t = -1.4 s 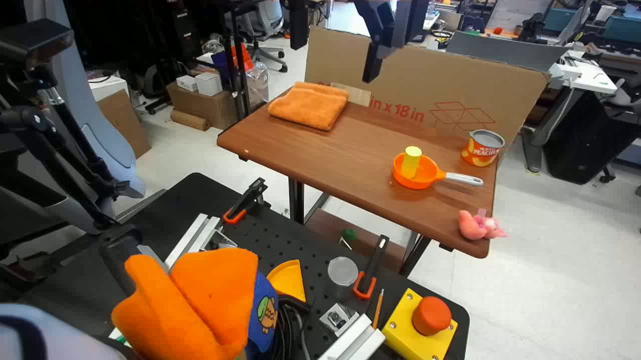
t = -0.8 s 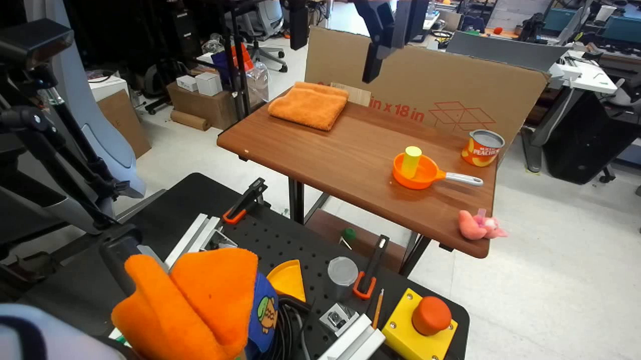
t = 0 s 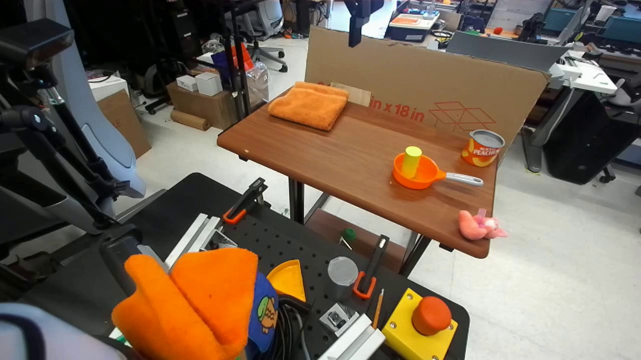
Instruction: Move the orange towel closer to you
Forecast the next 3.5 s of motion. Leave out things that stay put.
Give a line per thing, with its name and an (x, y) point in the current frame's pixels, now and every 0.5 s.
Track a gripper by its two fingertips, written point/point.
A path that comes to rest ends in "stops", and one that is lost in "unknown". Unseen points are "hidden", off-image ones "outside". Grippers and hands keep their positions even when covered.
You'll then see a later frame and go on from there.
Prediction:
folded orange towel: (309, 105) (309, 105) (309, 105) (309, 108) (298, 113) (279, 129) (269, 141) (269, 132)
gripper: (354, 43)/(308, 30) (346, 54)/(310, 50) (325, 71)/(298, 65) (332, 96)/(307, 90) (321, 117)/(299, 113) (304, 130)/(280, 126) (297, 140)/(269, 138) (295, 128)/(267, 125)

